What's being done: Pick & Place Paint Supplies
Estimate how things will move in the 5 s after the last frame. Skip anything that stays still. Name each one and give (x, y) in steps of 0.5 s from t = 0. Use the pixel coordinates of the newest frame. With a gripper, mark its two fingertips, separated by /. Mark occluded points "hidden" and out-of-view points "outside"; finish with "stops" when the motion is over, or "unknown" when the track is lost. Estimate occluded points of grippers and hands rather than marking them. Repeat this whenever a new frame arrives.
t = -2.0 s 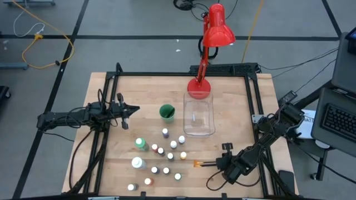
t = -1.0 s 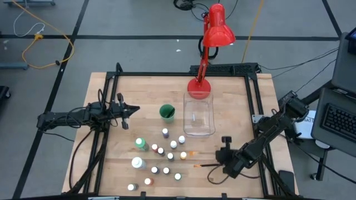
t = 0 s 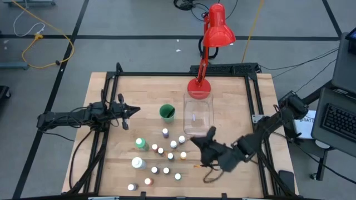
wide flat paintbrush: (182, 143) (174, 101) (176, 86) (176, 97) (176, 106) (175, 108) (173, 109) (172, 110) stops
robot's right gripper: (191, 136)/(191, 136) (189, 96)/(189, 96) (187, 82)/(187, 82) (185, 93)/(185, 93) (182, 97)/(182, 97) (180, 100)/(180, 100) (180, 101)/(178, 101) (181, 107)/(182, 105) (220, 130)/(219, 128) (218, 164)/(218, 164) (212, 172)/(212, 172)

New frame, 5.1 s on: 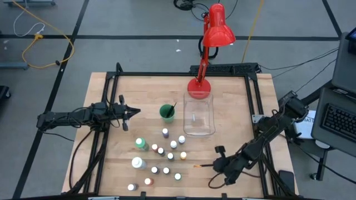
robot's right gripper: (213, 170)/(213, 170) (226, 168)/(226, 166) (224, 170)/(224, 166) (224, 169)/(224, 166) (224, 172)/(224, 170) (222, 175)/(222, 173) (218, 169)/(218, 168) (222, 165)/(221, 161) (220, 168)/(220, 164) (220, 167)/(220, 164) (223, 155)/(224, 152)

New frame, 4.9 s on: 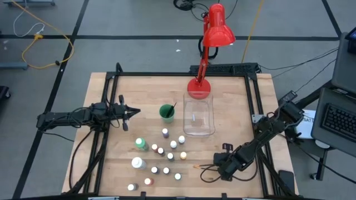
thin dark red paintbrush: (209, 164) (210, 158) (204, 156) (195, 149) (184, 127) (173, 106) (172, 104) (172, 110) (171, 113) stops
robot's right gripper: (224, 156)/(224, 153) (223, 153)/(223, 153) (209, 157)/(209, 157) (195, 144)/(195, 144) (181, 93)/(181, 93) (181, 89)/(181, 89) (179, 95)/(179, 95) (178, 99)/(178, 99) (178, 101)/(176, 101) (195, 99)/(197, 96) (216, 144)/(216, 144)

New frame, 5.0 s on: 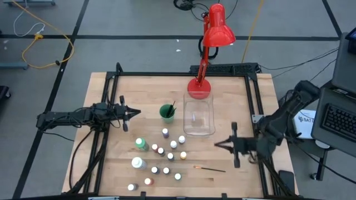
thin black paintbrush with orange tip: (210, 169) (210, 169) (210, 169) (210, 169) (210, 169) (210, 169) (210, 169) (213, 172) (216, 175) (214, 172) (211, 167)
robot's right gripper: (216, 144)/(216, 144) (215, 136)/(215, 135) (210, 135)/(210, 135) (207, 138)/(207, 138) (201, 150)/(201, 148) (218, 167)/(218, 166) (220, 173)/(221, 166) (224, 172)/(225, 167) (222, 172)/(222, 166) (224, 167)/(224, 165) (218, 167)/(218, 167)

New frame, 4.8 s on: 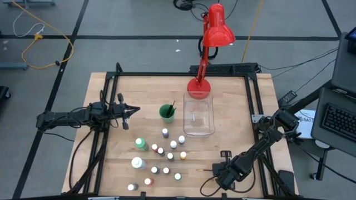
thin black paintbrush with orange tip: (212, 171) (209, 163) (196, 147) (177, 109) (172, 92) (171, 97) (170, 105) (169, 106) (169, 107) hidden hidden
robot's right gripper: (224, 166)/(224, 165) (212, 165)/(212, 164) (197, 151)/(197, 151) (187, 92)/(187, 92) (182, 87)/(182, 87) (178, 91)/(178, 91) (178, 94)/(178, 94) (175, 94)/(175, 94) (172, 98)/(172, 98) (174, 98)/(174, 98) (171, 96)/(169, 94)

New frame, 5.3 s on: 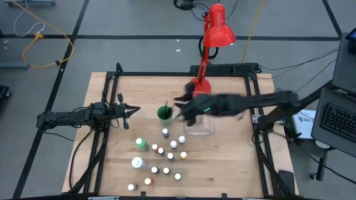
robot's left gripper: (140, 108)/(140, 109) (140, 107)/(140, 108) (140, 107)/(140, 108) (140, 107)/(140, 108) (140, 106)/(140, 107) (140, 107)/(140, 108) (141, 116)/(141, 117) (141, 124)/(140, 125) (145, 140)/(140, 150) (144, 137)/(138, 151) (144, 137)/(139, 148)
robot's right gripper: (175, 100)/(176, 96) (211, 105)/(211, 105) (223, 106)/(223, 106) (223, 107)/(223, 107) (220, 111)/(220, 111) (219, 112)/(219, 112) (220, 108)/(220, 107) (219, 111)/(219, 111) stops

